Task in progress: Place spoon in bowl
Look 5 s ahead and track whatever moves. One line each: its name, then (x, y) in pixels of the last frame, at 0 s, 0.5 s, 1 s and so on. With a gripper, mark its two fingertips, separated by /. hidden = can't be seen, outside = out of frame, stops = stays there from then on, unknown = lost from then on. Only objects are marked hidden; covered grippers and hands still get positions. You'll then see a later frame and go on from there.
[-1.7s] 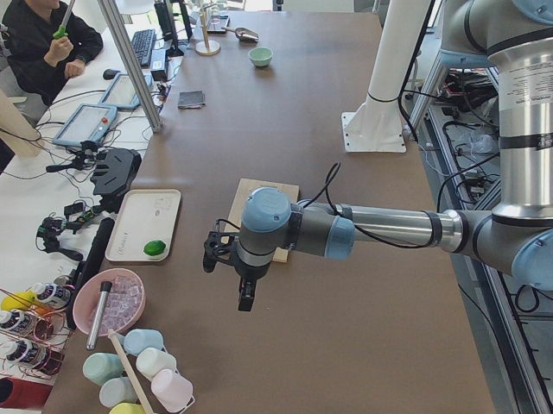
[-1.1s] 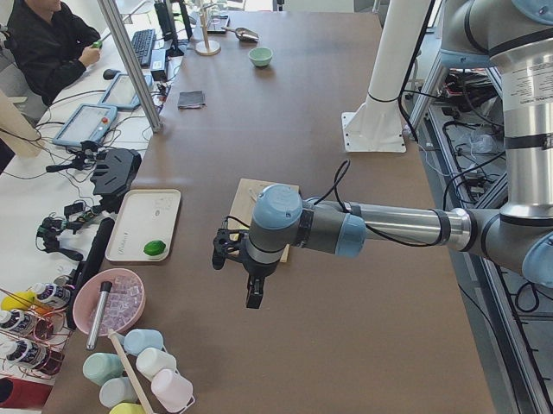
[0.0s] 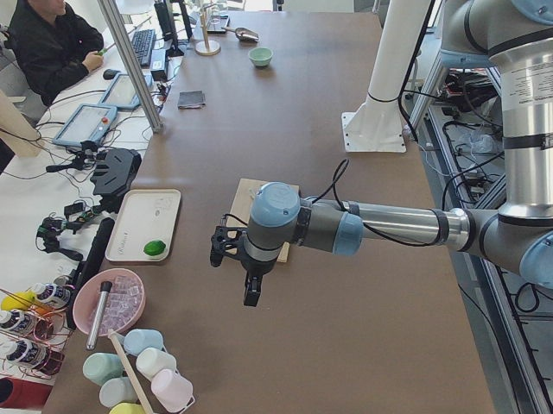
green bowl: (260, 57) (260, 57) (260, 57) (260, 57) (260, 57) (260, 57) (260, 57) (260, 57) (253, 64) (245, 72) (250, 91)
robot's left gripper: (247, 301)/(252, 269) (247, 296)/(251, 264) (228, 266)/(238, 237) (219, 230)/(235, 208) (215, 222)/(228, 200) stops
robot's right gripper: (281, 13)/(283, 7) (281, 13)/(283, 7) (277, 12)/(278, 6) (269, 17)/(269, 11) (260, 31)/(259, 26) (260, 47)/(260, 41) (262, 53)/(262, 47) (264, 56)/(264, 54) (258, 54)/(258, 54) (247, 70)/(248, 70) (249, 94)/(249, 94)

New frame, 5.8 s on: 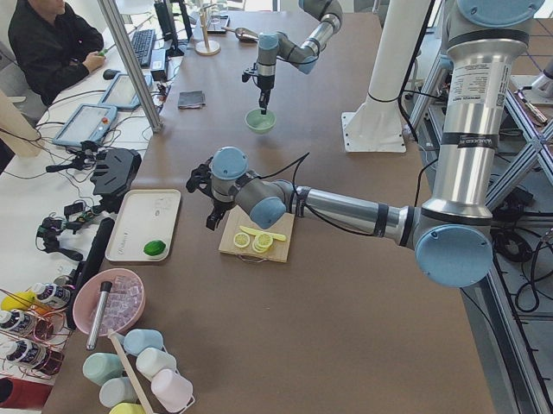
robot's left gripper: (215, 226)/(229, 204) (218, 220)/(234, 199) (233, 205)/(250, 189) (245, 202)/(263, 190) (252, 211)/(269, 200) (255, 215)/(270, 205) (260, 213)/(267, 208) (264, 208)/(271, 203) (259, 181)/(266, 175) (259, 129)/(264, 123) (261, 118)/(266, 112)
robot's right gripper: (263, 115)/(263, 115) (259, 108)/(263, 102) (254, 83)/(258, 76) (252, 63)/(252, 57) (252, 55)/(252, 48) (252, 54)/(253, 48) (252, 54)/(253, 48) (253, 53)/(253, 47) (253, 53)/(253, 46) (253, 49)/(253, 42) (252, 32)/(253, 25)

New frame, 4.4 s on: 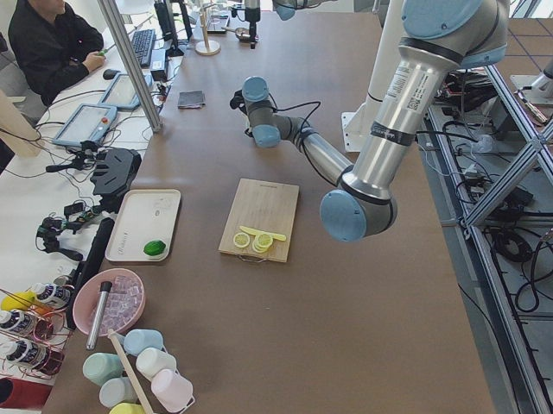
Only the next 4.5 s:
robot's left gripper: (257, 135)/(263, 129) (261, 117)/(266, 111) (260, 125)/(264, 120) (256, 126)/(266, 113) (234, 153)/(248, 139) (202, 216)/(221, 197) (206, 284)/(224, 257) (216, 301)/(228, 271) (222, 302)/(230, 271) (233, 297)/(239, 266)
robot's right gripper: (253, 50)/(254, 43) (251, 34)/(253, 27) (256, 24)/(257, 17) (263, 16)/(263, 9) (277, 7)/(276, 0) (286, 1)/outside (281, 4)/outside (279, 11)/(280, 4) stops

